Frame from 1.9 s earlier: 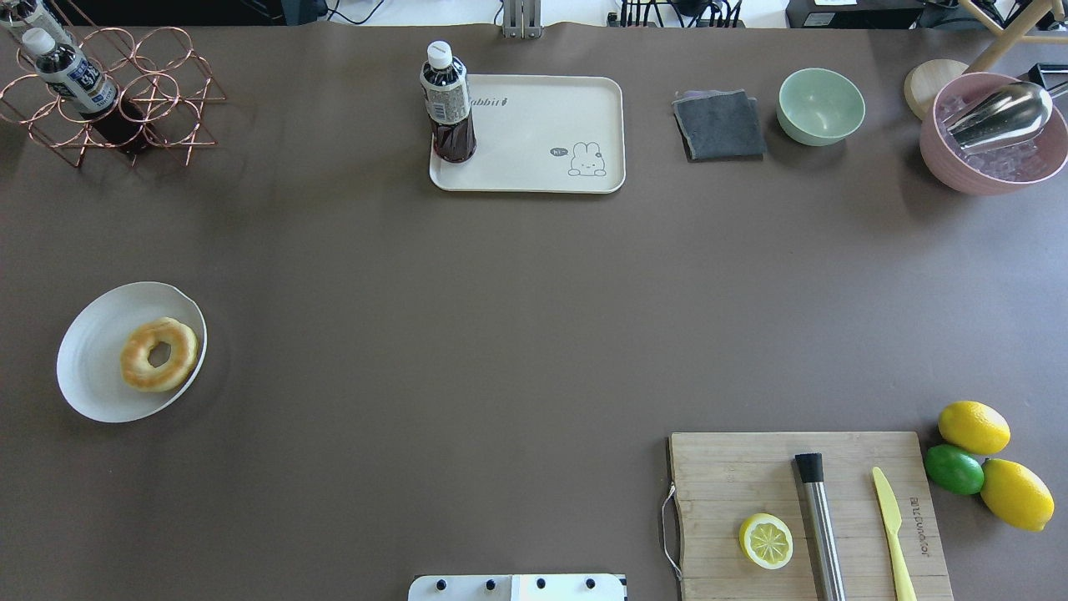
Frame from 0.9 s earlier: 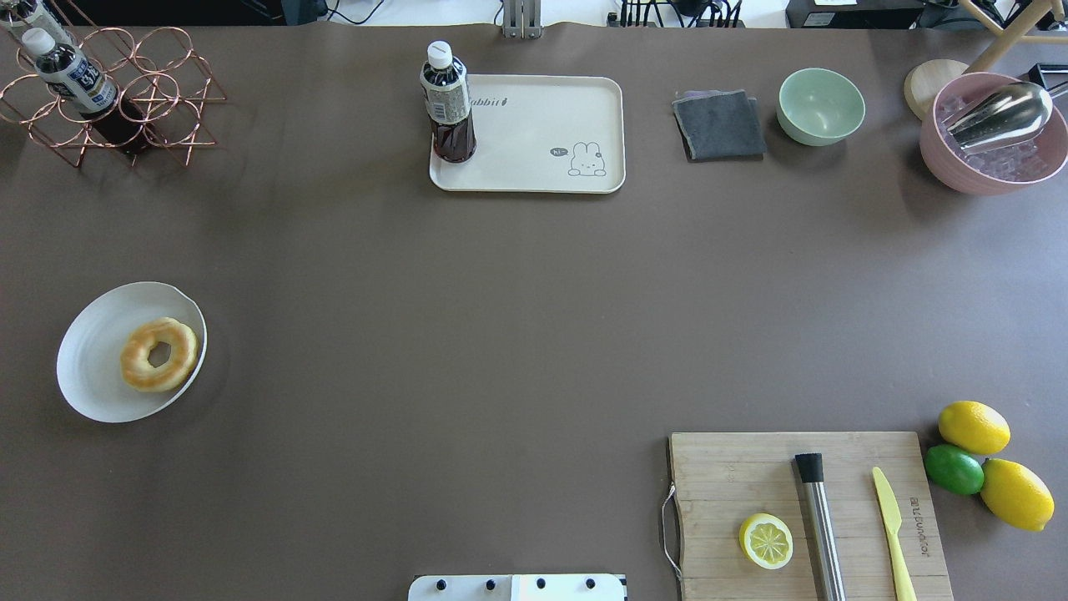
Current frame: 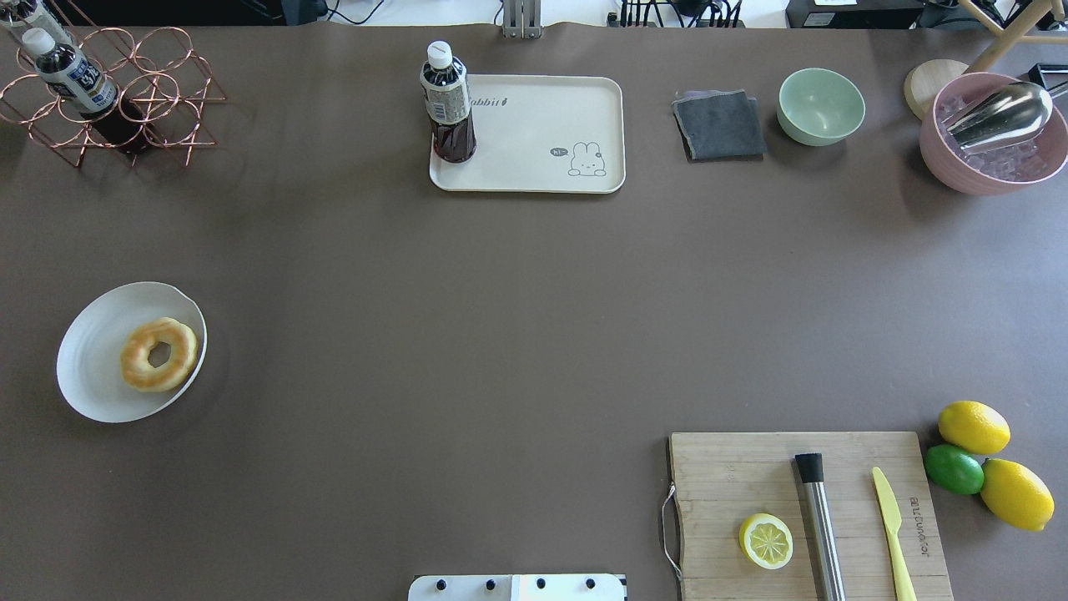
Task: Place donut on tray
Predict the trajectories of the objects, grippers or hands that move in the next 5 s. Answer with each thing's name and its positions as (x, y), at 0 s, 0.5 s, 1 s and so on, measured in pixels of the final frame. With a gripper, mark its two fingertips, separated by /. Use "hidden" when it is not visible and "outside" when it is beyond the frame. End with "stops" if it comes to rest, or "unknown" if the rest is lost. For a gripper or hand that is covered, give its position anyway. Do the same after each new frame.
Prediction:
white plate: (132, 352) (132, 352) (132, 352) (133, 353) (135, 353) (150, 348) (179, 334) (251, 313) (377, 303) (532, 307) (617, 303)
golden ring donut: (158, 354) (158, 354) (158, 354) (159, 354) (161, 355) (175, 349) (206, 334) (278, 311) (400, 296) (548, 293) (629, 286)
robot's left gripper: outside outside outside/(13, 261) (42, 298)/(82, 308) (76, 326)/(103, 335) (99, 333)/(100, 334) (139, 312)/(141, 313) (264, 294)/(265, 294) (396, 311)/(398, 311) (502, 325)/(504, 324) (553, 321)/(555, 320)
robot's right gripper: outside outside outside outside outside outside outside outside outside (975, 245)/(1029, 273) (835, 253)/(887, 290)

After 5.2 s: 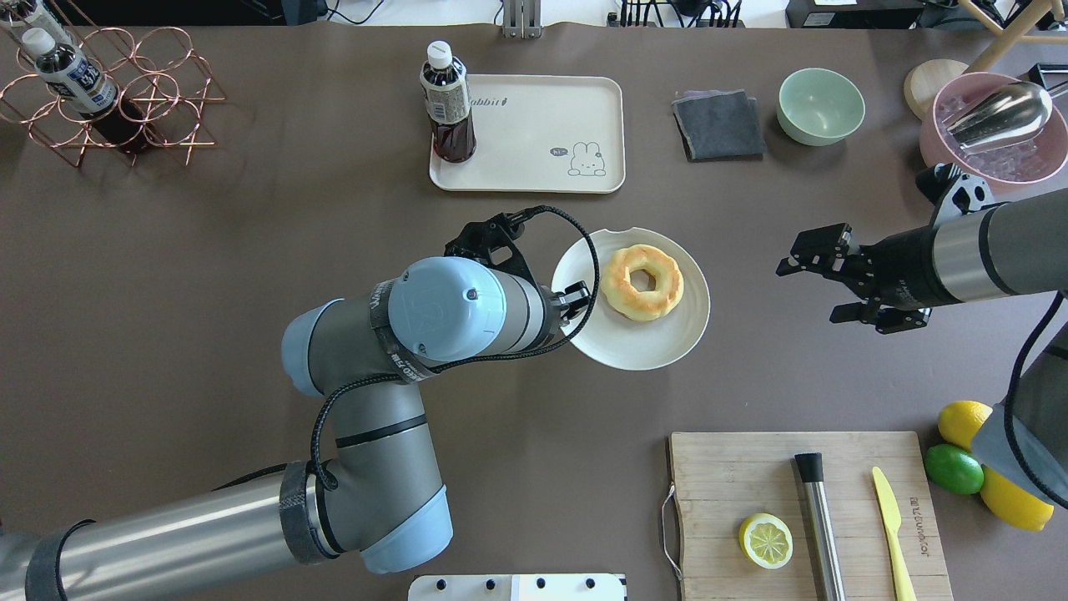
white plate: (631, 299) (637, 298) (637, 296) (637, 297) (637, 297) (636, 297) (631, 299) (626, 296) (629, 266) (622, 206) (591, 130)
golden ring donut: (643, 282) (647, 280) (647, 279) (647, 279) (647, 279) (647, 279) (639, 280) (630, 279) (632, 250) (627, 195) (598, 121)
robot's left gripper: (563, 323)/(566, 321) (569, 321)/(572, 320) (569, 320)/(572, 319) (568, 321)/(570, 320) (567, 321)/(569, 320) (567, 321)/(570, 320) (564, 322)/(568, 320) (498, 316)/(529, 309) (326, 264)/(389, 257) (173, 221)/(232, 221) (69, 197)/(123, 201)
robot's right gripper: (788, 268)/(839, 309) (708, 302)/(759, 349) (670, 325)/(719, 373) (663, 345)/(706, 389) (666, 353)/(691, 379) (667, 356)/(683, 375) (672, 363)/(674, 366) (672, 363)/(674, 365) (681, 334)/(682, 336) (642, 240)/(643, 243) (599, 160)/(599, 163)

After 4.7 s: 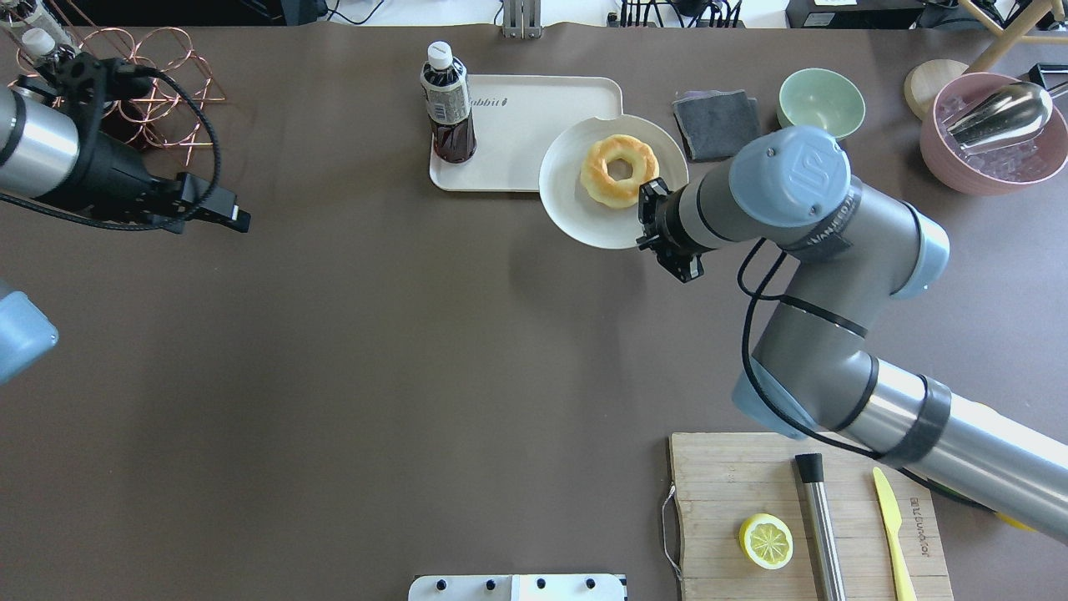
white plate: (614, 180) (575, 96) (547, 100) (542, 122) stops
golden ring donut: (619, 170) (583, 88) (555, 93) (549, 119) stops
robot's left gripper: (123, 208)/(180, 210) (54, 194)/(107, 198) (50, 191)/(103, 196) (51, 189)/(103, 194) (17, 188)/(67, 200) outside outside outside outside outside outside
robot's right gripper: (626, 202)/(627, 204) (584, 150)/(584, 152) (557, 158)/(557, 160) (547, 153)/(562, 186) (606, 133)/(639, 186) (767, 164)/(817, 208) (998, 192)/outside outside outside outside outside

